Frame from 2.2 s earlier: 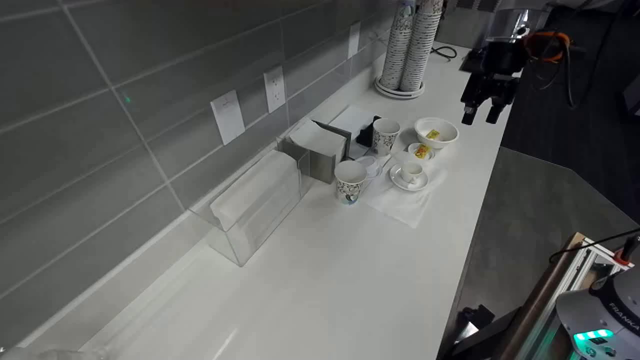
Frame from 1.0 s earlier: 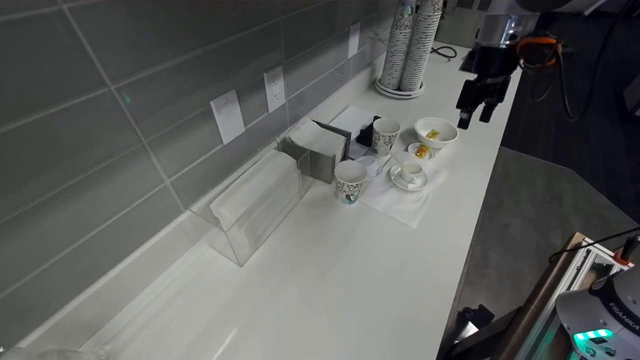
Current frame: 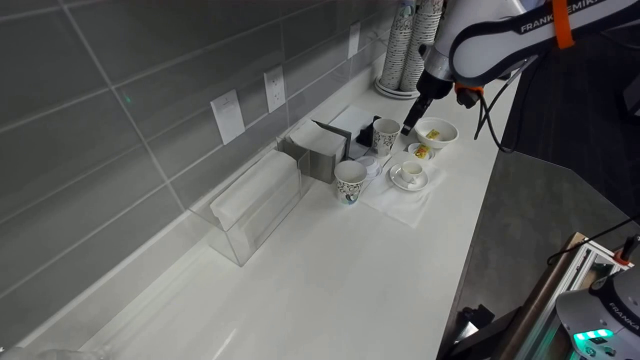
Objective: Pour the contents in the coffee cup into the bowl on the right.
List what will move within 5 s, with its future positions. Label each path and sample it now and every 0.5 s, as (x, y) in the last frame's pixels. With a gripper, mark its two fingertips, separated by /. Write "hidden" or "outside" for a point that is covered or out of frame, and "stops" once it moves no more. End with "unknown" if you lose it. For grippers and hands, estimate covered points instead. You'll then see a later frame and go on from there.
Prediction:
patterned paper coffee cup: (385, 136) (385, 136) (385, 136) (385, 136) (389, 140) (404, 123) (421, 125) (439, 128) (454, 130) (457, 126) (457, 122)
gripper: (416, 118)/(405, 133) (405, 126)/(395, 142) (397, 123)/(388, 137) (389, 131)/(383, 140) (386, 136)/(385, 137) (402, 117)/(402, 117) (440, 99)/(440, 99) (468, 111)/(468, 111) (464, 117)/(464, 116) (469, 116)/(469, 115) (469, 110)/(469, 109)

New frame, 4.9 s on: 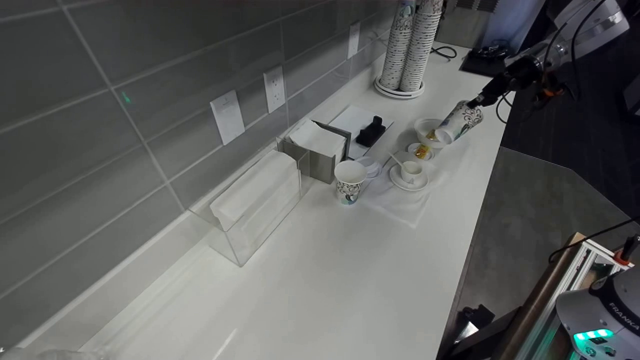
patterned paper coffee cup: (459, 122) (443, 118) (434, 110) (441, 99) (437, 103) (430, 99) (429, 95) stops
gripper: (470, 110)/(470, 110) (455, 107)/(456, 107) (445, 101)/(445, 100) (454, 90)/(455, 90) (450, 96)/(451, 95) (444, 93)/(445, 92) (444, 91)/(444, 90) stops

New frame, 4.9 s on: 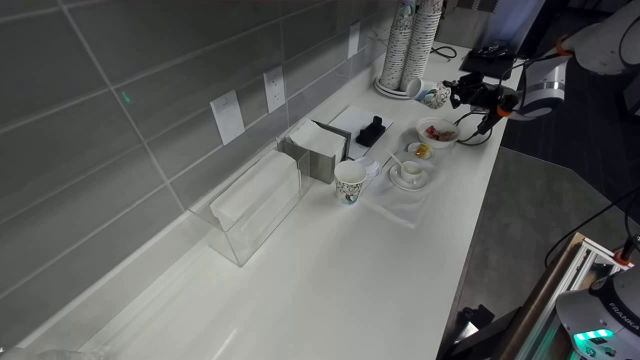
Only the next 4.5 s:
patterned paper coffee cup: (428, 92) (433, 89) (439, 84) (445, 82) (451, 92) (456, 95) (457, 99) stops
gripper: (443, 88)/(443, 87) (447, 84)/(447, 83) (452, 74)/(452, 73) (456, 72)/(456, 71) (459, 81)/(459, 80) (459, 85)/(459, 85) (460, 91)/(458, 92) (460, 73)/(453, 82) (459, 69)/(446, 81) (459, 75)/(443, 82)

